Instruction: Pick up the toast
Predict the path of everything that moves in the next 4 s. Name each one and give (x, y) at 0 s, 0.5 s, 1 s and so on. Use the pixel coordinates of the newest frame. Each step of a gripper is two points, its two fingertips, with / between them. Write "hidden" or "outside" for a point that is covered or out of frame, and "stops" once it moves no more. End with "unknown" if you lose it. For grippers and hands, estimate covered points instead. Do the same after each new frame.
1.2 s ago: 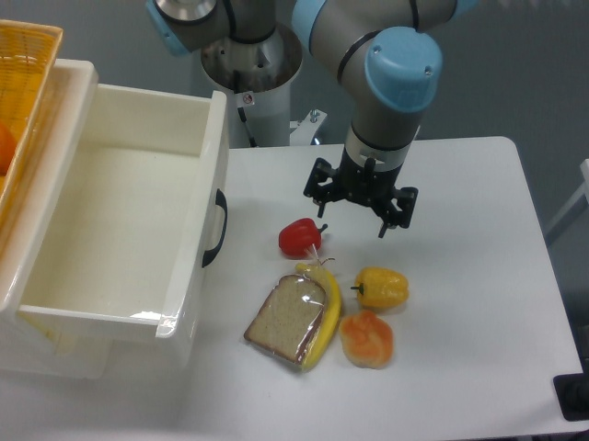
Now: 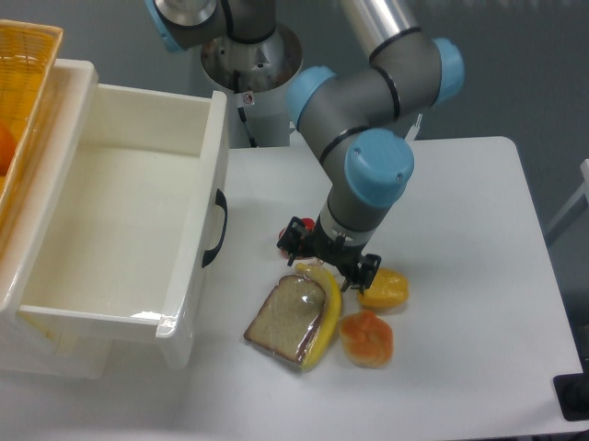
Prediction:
plastic-wrapped toast slice: (287, 320) (287, 320) (287, 320) (287, 320) (286, 319) (283, 319) (287, 321) (295, 315) (305, 285)
gripper: (340, 287)/(292, 264) (325, 315)/(279, 291) (327, 319)/(283, 295) (330, 321)/(286, 297) (333, 320)/(290, 297) (319, 313)/(305, 306) (312, 310)/(312, 310) (322, 301)/(322, 301) (331, 274)/(331, 274)

